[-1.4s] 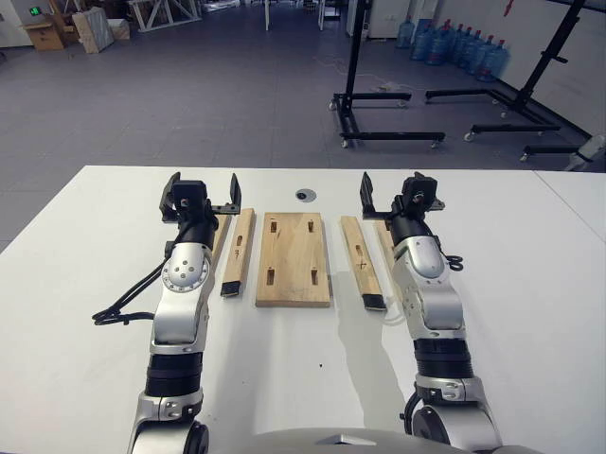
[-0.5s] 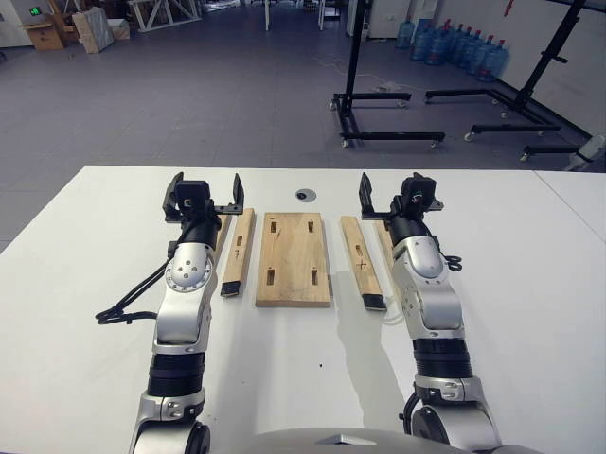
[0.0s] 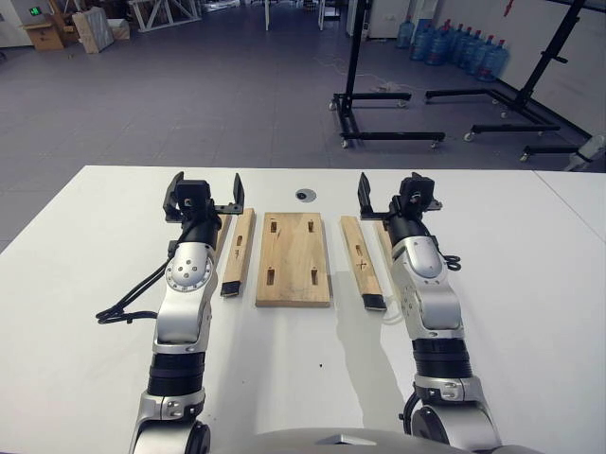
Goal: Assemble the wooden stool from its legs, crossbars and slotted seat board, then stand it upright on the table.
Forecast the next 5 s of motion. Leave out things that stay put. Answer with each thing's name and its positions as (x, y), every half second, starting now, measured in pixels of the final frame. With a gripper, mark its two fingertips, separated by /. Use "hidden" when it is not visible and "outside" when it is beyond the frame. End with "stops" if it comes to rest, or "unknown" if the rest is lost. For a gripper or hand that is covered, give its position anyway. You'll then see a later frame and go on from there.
short wooden crossbar: hidden hidden hidden (418, 242) (418, 242) (416, 242) (397, 237) (329, 207) (286, 193) (278, 201) (266, 206)
left gripper: (183, 172)/(238, 173) (180, 172)/(235, 173) (178, 172)/(232, 173) (176, 172)/(230, 173) (175, 173)/(229, 173) (169, 176)/(224, 175) (180, 176)/(229, 176) (240, 174)/(264, 172) (274, 174)/(284, 172) (272, 178)/(282, 176) (262, 181)/(272, 180)
right gripper: (363, 172)/(413, 172) (383, 194)/(431, 193) (403, 215)/(449, 214) (412, 234)/(455, 231) (404, 245)/(444, 243) (409, 247)/(432, 245) (394, 245)/(413, 241) (330, 221)/(345, 212) (289, 210)/(301, 198) (282, 219)/(294, 207) (279, 227)/(291, 213)

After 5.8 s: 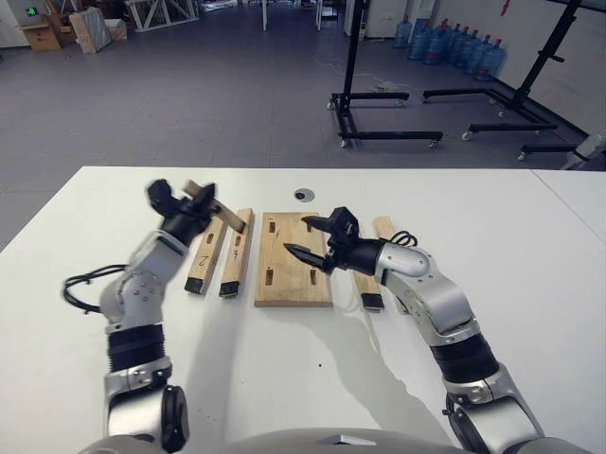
short wooden crossbar: (214, 206) (186, 204) (194, 210) (197, 214) (193, 213) (196, 220) stops
left gripper: (203, 187)/(214, 184) (177, 185)/(187, 183) (188, 191)/(198, 189) (192, 196)/(201, 194) (187, 193)/(197, 191) (191, 202)/(201, 200) (193, 203)/(207, 202) (180, 207)/(218, 206) (178, 186)/(216, 185) (176, 165)/(214, 164) (173, 188)/(216, 187)
right gripper: (283, 244)/(301, 219) (292, 235)/(323, 207) (291, 237)/(322, 210) (290, 237)/(321, 210) (290, 238)/(320, 210) (289, 238)/(320, 211) (289, 238)/(319, 211) (289, 238)/(320, 211) (289, 240)/(320, 213) (290, 241)/(320, 214) (294, 239)/(325, 214)

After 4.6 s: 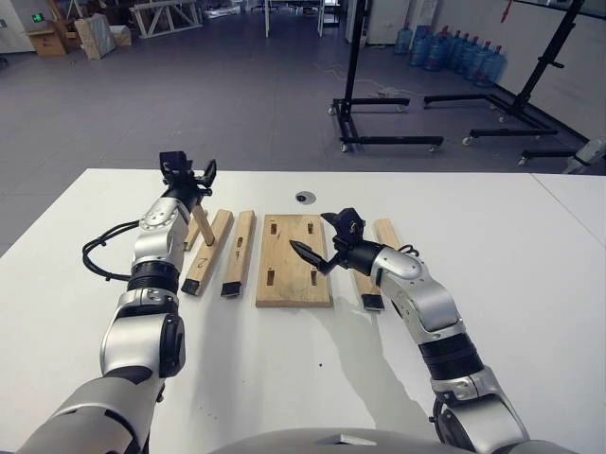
short wooden crossbar: (202, 222) (200, 222) (198, 221) (198, 220) (201, 220) (198, 215) (207, 184) (248, 128) (262, 122) (270, 128) (278, 134)
wooden leg marked 2: (207, 251) (207, 251) (207, 251) (208, 251) (209, 250) (206, 243) (230, 213) (301, 161) (322, 154) (330, 159) (337, 165)
left gripper: (175, 161)/(214, 160) (173, 194)/(217, 193) (170, 228)/(219, 227) (169, 251)/(221, 250) (178, 255)/(217, 255) (188, 250)/(211, 250) (210, 226)/(232, 228) (273, 186)/(290, 189) (291, 182)/(308, 186) (298, 187)/(315, 192) (304, 192)/(321, 198)
right gripper: (290, 241)/(320, 215) (295, 239)/(326, 214) (300, 237)/(332, 213) (303, 236)/(336, 212) (302, 235)/(335, 212) (301, 235)/(334, 212) (325, 198)/(339, 186) (385, 105)/(354, 122) (381, 91)/(349, 111) (361, 96)/(339, 113) (341, 100)/(329, 115)

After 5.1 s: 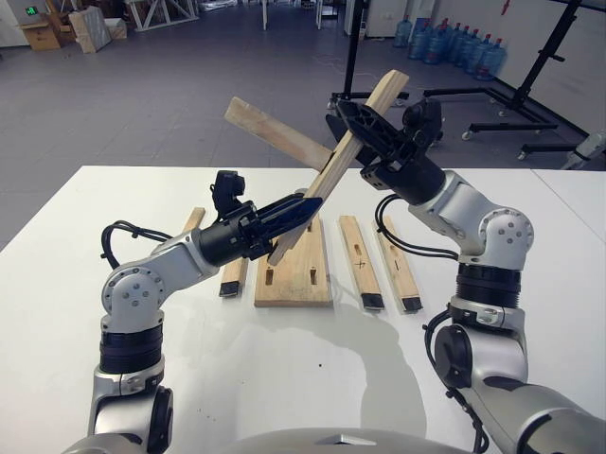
short wooden crossbar: (279, 135) (300, 148) (318, 148) (301, 160) (293, 177) (292, 175) (287, 182) (283, 191) (289, 194) (292, 199) (294, 198)
wooden leg marked 2: (339, 166) (350, 172) (360, 165) (340, 171) (332, 183) (332, 181) (326, 188) (321, 195) (327, 195) (330, 202) (331, 202)
slotted wooden seat board: (293, 259) (293, 259) (293, 259) (293, 259) (293, 259) (293, 259) (293, 259) (287, 264) (284, 268) (278, 275) (276, 275)
left gripper: (306, 193)/(323, 200) (279, 180)/(300, 185) (240, 201)/(271, 204) (239, 215)/(273, 218) (242, 219)/(275, 222) (246, 220)/(279, 224) (248, 224)/(280, 228) (250, 227)/(282, 231) stops
right gripper: (337, 101)/(327, 115) (345, 121)/(347, 128) (346, 135)/(354, 130) (318, 157)/(329, 142) (308, 178)/(318, 160) (306, 178)/(316, 159) (300, 185)/(308, 166) (296, 194)/(303, 175) (303, 192)/(309, 176) (309, 198)/(314, 184) (312, 206)/(320, 193)

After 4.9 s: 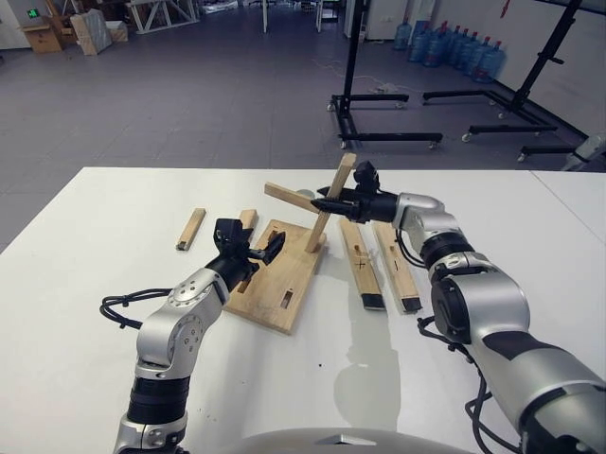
wooden leg marked 1: (398, 264) (398, 264) (396, 264) (396, 264) (398, 264) (386, 247) (346, 207) (307, 167) (283, 163) (279, 171) (267, 175)
left gripper: (253, 228)/(285, 232) (252, 228)/(284, 231) (204, 231)/(237, 227) (179, 233)/(212, 224) (182, 232)/(215, 222) (193, 216)/(225, 207) (226, 179)/(254, 172) (259, 142)/(283, 137) (285, 127)/(292, 117) (295, 128)/(293, 116) (276, 134)/(280, 127)
right gripper: (311, 201)/(317, 190) (317, 222)/(331, 204) (365, 248)/(395, 240) (390, 267)/(430, 265) (390, 275)/(423, 272) (384, 268)/(406, 262) (354, 248)/(372, 237) (324, 229)/(338, 212) (306, 230)/(320, 210) (302, 236)/(317, 216) (333, 227)/(341, 200)

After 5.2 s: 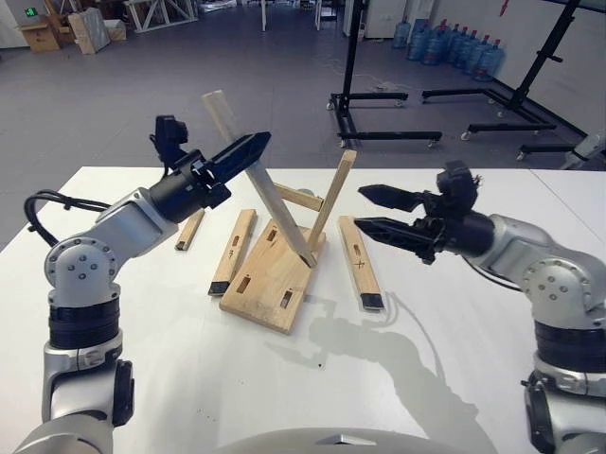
short wooden crossbar: (294, 197) (295, 196) (296, 195) (300, 196) (311, 199) stops
wooden leg marked 2: (329, 201) (331, 199) (333, 198) (337, 196) (348, 193) stops
slotted wooden seat board: (274, 276) (277, 276) (280, 275) (290, 275) (324, 281) (330, 282) stops
wooden leg marked 1: (259, 178) (242, 171) (225, 164) (213, 160) (216, 172) (237, 170) (251, 183) (261, 198) (272, 204) (275, 202) (277, 203)
left gripper: (263, 138)/(271, 133) (242, 138)/(258, 135) (220, 138)/(246, 137) (204, 140)/(236, 140) (208, 151)/(239, 150) (233, 141)/(252, 142) (245, 151)/(256, 150) (256, 168)/(266, 168) (274, 175)/(282, 179) (282, 174)/(290, 181) (286, 176)/(294, 185)
right gripper: (353, 220)/(358, 189) (325, 250)/(327, 212) (297, 280)/(297, 234) (284, 303)/(280, 252) (331, 298)/(319, 248) (342, 275)/(345, 225) (338, 267)/(350, 219) (331, 271)/(345, 224) (327, 273)/(340, 226) (324, 276)/(337, 228) (322, 278)/(333, 230)

